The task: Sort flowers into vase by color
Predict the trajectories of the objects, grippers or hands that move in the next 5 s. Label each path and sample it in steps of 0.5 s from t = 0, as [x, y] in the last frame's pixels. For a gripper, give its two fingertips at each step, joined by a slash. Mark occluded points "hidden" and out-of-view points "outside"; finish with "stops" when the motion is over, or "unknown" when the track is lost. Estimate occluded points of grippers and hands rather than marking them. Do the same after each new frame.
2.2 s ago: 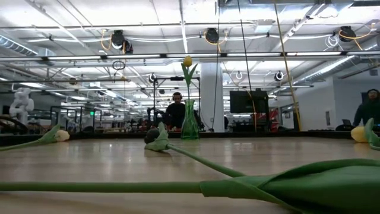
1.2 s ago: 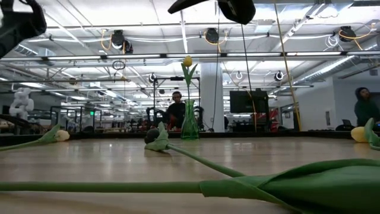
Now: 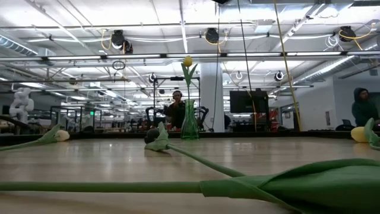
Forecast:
robot's right gripper: outside outside outside outside outside outside outside outside outside outside [155, 4]/[166, 17]

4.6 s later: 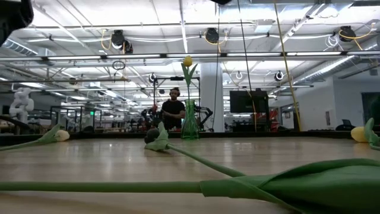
yellow tulip: [369, 136] [369, 136] [369, 136] [369, 136] [369, 136] [370, 136] [370, 136] [309, 113] [256, 34] [217, 21] [186, 25]
robot's left gripper: outside outside outside outside outside outside outside [139, 13]/[139, 7] [155, 40]/[156, 36] [145, 55]/[146, 50] [126, 51]/[127, 46]
robot's right gripper: outside [162, 18]/[173, 30] [192, 52]/[205, 60] [287, 29]/[312, 34] outside [377, 110]/outside [366, 146]/outside [304, 117]/[305, 117] [253, 37]/[253, 37] [216, 23]/[216, 23] [184, 26]/[184, 26]

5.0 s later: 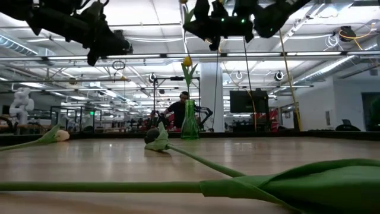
yellow tulip: [186, 25] [185, 34] [183, 43] [183, 40] [200, 32] [215, 27] [211, 27] [201, 34] [196, 51] [193, 65] [191, 76]
robot's right gripper: [184, 26]/[184, 26] [183, 38]/[183, 38] [181, 47]/[181, 47] [180, 44]/[180, 44] [185, 29]/[185, 29] [227, 38]/[227, 38] [207, 31]/[207, 31] [197, 38]/[197, 38] [193, 51]/[193, 51] [189, 75]/[189, 76] [189, 79]/[189, 80]

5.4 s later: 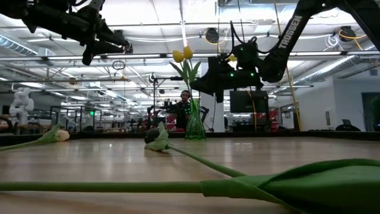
pale pink tulip: [43, 139] [43, 139] [43, 139] [43, 139] [42, 139] [51, 135] [75, 122] [119, 37] [137, 14] [141, 14] [142, 13]
robot's left gripper: [123, 50]/[125, 44] [123, 51]/[125, 45] [109, 77]/[114, 72] [56, 108]/[65, 109] [41, 128]/[50, 131] [43, 142]/[47, 143] [85, 113]/[85, 113] [121, 28]/[121, 28] [141, 12]/[141, 12] [141, 10]/[141, 10] [142, 7]/[142, 7]
robot's right gripper: [189, 83]/[190, 85] [202, 70]/[205, 74] [229, 69]/[234, 72] [228, 69]/[234, 72] [230, 72]/[236, 75] [231, 73]/[237, 76] [229, 71]/[235, 74] [211, 31]/[212, 37] outside/[175, 1] outside/[151, 2] outside/[145, 8]

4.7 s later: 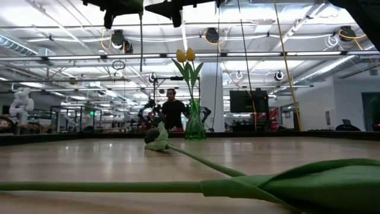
pale pink tulip: [141, 14] [142, 12] [147, 13] [148, 15] [168, 18] [211, 38] [210, 45] [205, 40] [204, 43] [195, 62] [192, 71]
robot's left gripper: [142, 10]/[142, 10] [144, 5]/[144, 5] [147, 3]/[147, 3] [147, 5]/[147, 3] outside outside [110, 1]/outside [109, 3]/outside [110, 5]/outside stops
robot's right gripper: outside/[145, 6] outside/[143, 7] outside/[141, 2] outside [155, 5]/[155, 5] [198, 28]/[198, 28] [208, 33]/[208, 33] [201, 31]/[201, 31] [200, 35]/[200, 35] [186, 57]/[186, 57] [185, 67]/[186, 67]

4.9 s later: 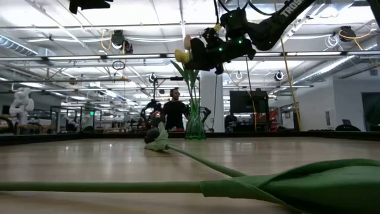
robot's left gripper: [111, 7]/[114, 2] [111, 7]/[114, 1] [108, 10]/[112, 5] [116, 12]/[118, 2] [123, 11]/outside [116, 23]/[118, 13] [106, 27]/[103, 15] [85, 15]/[80, 3] [73, 29]/[67, 18] [69, 32]/[63, 21] [69, 31]/[64, 20]
robot's right gripper: [185, 67]/[185, 67] [186, 64]/[190, 67] [211, 51]/[218, 55] [251, 70]/[258, 74] [274, 71]/[280, 74] [256, 58]/[263, 64] [255, 57]/[259, 60] [274, 45]/[276, 46] [205, 67]/[208, 69] [158, 108]/[181, 118] [151, 182]/[182, 190]

